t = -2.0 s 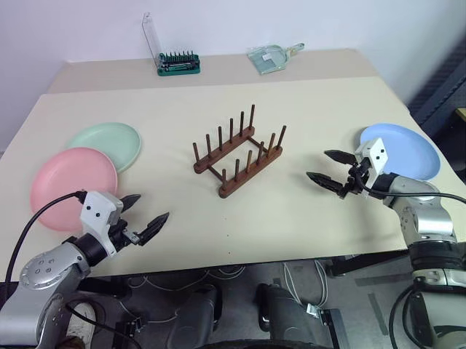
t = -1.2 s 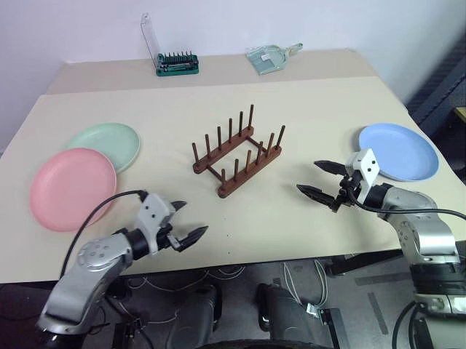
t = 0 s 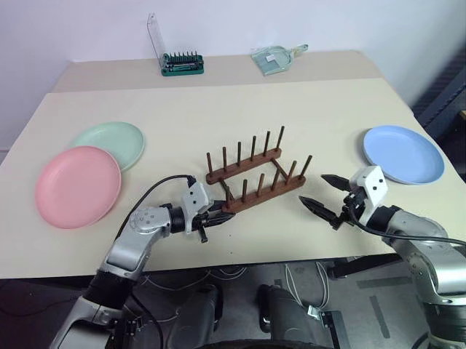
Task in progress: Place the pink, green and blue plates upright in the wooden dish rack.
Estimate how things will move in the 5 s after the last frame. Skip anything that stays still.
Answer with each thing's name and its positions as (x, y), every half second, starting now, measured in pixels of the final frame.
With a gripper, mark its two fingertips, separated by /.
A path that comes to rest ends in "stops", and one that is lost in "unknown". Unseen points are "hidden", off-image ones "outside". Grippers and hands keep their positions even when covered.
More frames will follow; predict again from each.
wooden dish rack: (256, 175) (258, 179) (261, 179) (259, 171) (256, 161) stops
pink plate: (74, 189) (74, 189) (74, 189) (74, 189) (74, 189) (74, 189) (74, 189) (73, 188) (72, 188) (94, 152) (133, 100)
green plate: (102, 150) (102, 150) (102, 150) (102, 150) (102, 150) (102, 150) (102, 150) (102, 150) (100, 149) (95, 143) (97, 147)
left gripper: (227, 202)/(235, 214) (217, 195)/(229, 222) (218, 230)/(219, 233) (223, 211)/(225, 213) (219, 192)/(221, 193) (194, 187)/(203, 193) (136, 189)/(152, 199) (73, 199)/(81, 205) (52, 201)/(57, 204) (48, 164)/(53, 167) (79, 106)/(85, 108)
right gripper: (320, 175)/(299, 196) (336, 180)/(312, 198) (309, 190)/(308, 193) (301, 187)/(299, 189) (297, 182)/(296, 184) (298, 186)/(296, 188) (289, 192)/(288, 194) (265, 191)/(264, 193) (257, 191)/(256, 194) (253, 168)/(249, 186) (232, 129)/(226, 167)

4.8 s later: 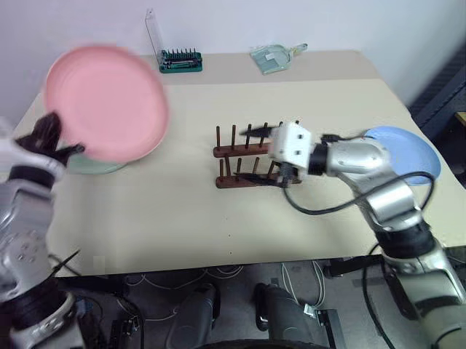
pink plate: (106, 104) (173, 93) (203, 88) (217, 76) (280, 47) (294, 74) (299, 102) (301, 123) (301, 132) stops
left gripper: (52, 113)/(58, 116) (120, 95)/(125, 96) (149, 86)/(155, 85) (136, 88)/(162, 84) (108, 126)/(143, 132) (163, 170)/(190, 190) (193, 189)/(215, 214) (193, 190)/(215, 215) (167, 185)/(186, 205) (124, 176)/(137, 189) (81, 168)/(88, 173)
right gripper: (241, 133)/(233, 174) (219, 122)/(216, 158) (208, 129)/(209, 148) (218, 130)/(218, 135) (278, 85)/(269, 92) (300, 88)/(294, 91) (312, 99)/(308, 100) (321, 104)/(316, 105) (303, 110)/(298, 117) (270, 119)/(263, 136) (237, 127)/(229, 155)

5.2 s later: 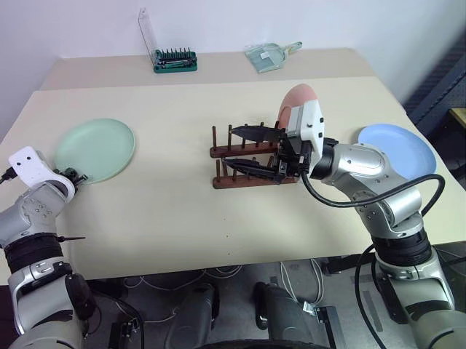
green plate: (95, 151) (139, 123) (184, 95) (211, 75) (217, 53) (228, 42) (235, 92) (249, 102) (254, 119) (257, 132) (257, 132)
left gripper: (70, 169)/(76, 171) (103, 128)/(109, 129) (137, 88)/(142, 87) (130, 73)/(142, 69) (65, 74)/(96, 66) (74, 110)/(110, 111) (181, 179)/(203, 199) (190, 178)/(212, 199) (192, 176)/(214, 197) (193, 174)/(215, 196) (201, 174)/(222, 197)
right gripper: (230, 130)/(223, 160) (218, 125)/(214, 154) (206, 120)/(206, 149) (201, 115)/(201, 138) (205, 99)/(201, 111) (218, 69)/(208, 76) (236, 80)/(230, 81) (251, 77)/(246, 78) (257, 77)/(251, 77) (261, 77)/(252, 76) (336, 96)/(306, 118)

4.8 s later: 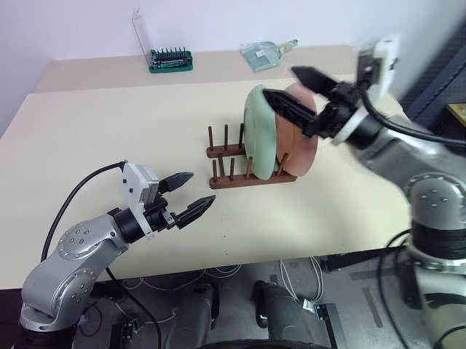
blue plate: (390, 149) (390, 149) (393, 149) (438, 33) (255, 18) (217, 89) (222, 108) (223, 136) (222, 152) stops
left gripper: (194, 173)/(216, 195) (212, 175)/(232, 201) (213, 177)/(233, 203) (212, 176)/(232, 201) (206, 179)/(226, 202) (182, 181)/(204, 201) (181, 181)/(203, 201) (181, 181)/(203, 201) (183, 181)/(205, 201) stops
right gripper: (291, 68)/(262, 90) (403, 137)/(372, 161) (381, 163)/(376, 167) (406, 63)/(401, 67) (275, 0)/(269, 0) (221, 83)/(215, 84) (224, 96)/(218, 97) (222, 100)/(215, 101) (223, 98)/(212, 98) (230, 92)/(209, 94) (256, 95)/(237, 112)

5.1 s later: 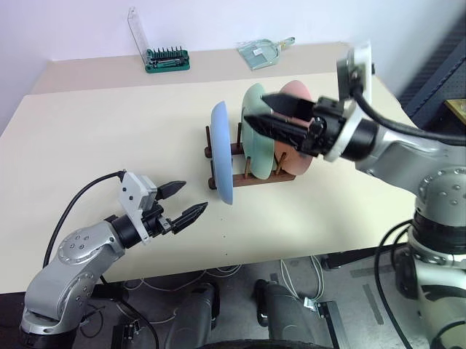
pink plate: (295, 129) (295, 129) (295, 129) (295, 129) (295, 129) (295, 129) (295, 129) (295, 129) (300, 128) (306, 129) (309, 129)
green plate: (257, 132) (257, 132) (257, 132) (257, 132) (257, 132) (257, 132) (257, 132) (267, 131) (277, 132) (283, 133) (282, 135)
blue plate: (222, 153) (222, 153) (223, 153) (221, 149) (221, 149) (221, 144) (221, 139) (221, 135) (221, 134) (224, 134) (225, 134)
left gripper: (186, 182)/(208, 202) (186, 184)/(207, 205) (185, 184)/(207, 206) (185, 184)/(206, 205) (184, 183)/(206, 204) (185, 184)/(207, 205) (186, 184)/(208, 205) (186, 185)/(208, 206) (187, 184)/(208, 205) (203, 187)/(222, 213) (219, 188)/(235, 217)
right gripper: (261, 97)/(244, 117) (242, 143)/(226, 162) (233, 161)/(222, 170) (229, 156)/(222, 163) (229, 153)/(222, 159) (229, 146)/(222, 152) (229, 139)/(223, 144) (231, 129)/(217, 139) (239, 106)/(222, 128) (307, 124)/(303, 132) (312, 147)/(311, 150)

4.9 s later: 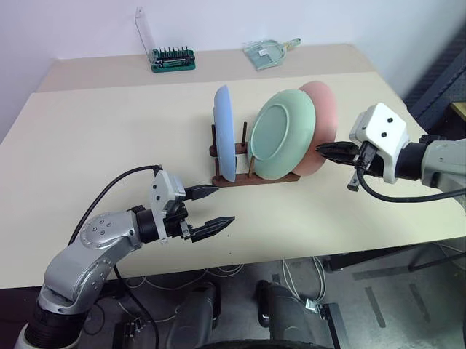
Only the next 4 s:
pink plate: (307, 129) (318, 131) (317, 130) (317, 130) (317, 132) (316, 132) (306, 132) (299, 131) (299, 131)
green plate: (282, 135) (282, 137) (280, 137) (275, 132) (263, 132) stops
left gripper: (219, 188)/(235, 217) (218, 190)/(235, 217) (218, 190)/(235, 219) (219, 190)/(236, 217) (218, 189)/(236, 216) (219, 187)/(235, 215) (216, 187)/(233, 215) (181, 183)/(201, 206) (122, 181)/(149, 196)
right gripper: (317, 147)/(315, 149) (294, 149)/(293, 152) (319, 153)/(318, 156) (293, 150)/(291, 153) (282, 140)/(281, 143) (359, 128)/(358, 131) (353, 130)/(352, 133) (347, 139)/(346, 143) (357, 152)/(355, 154)

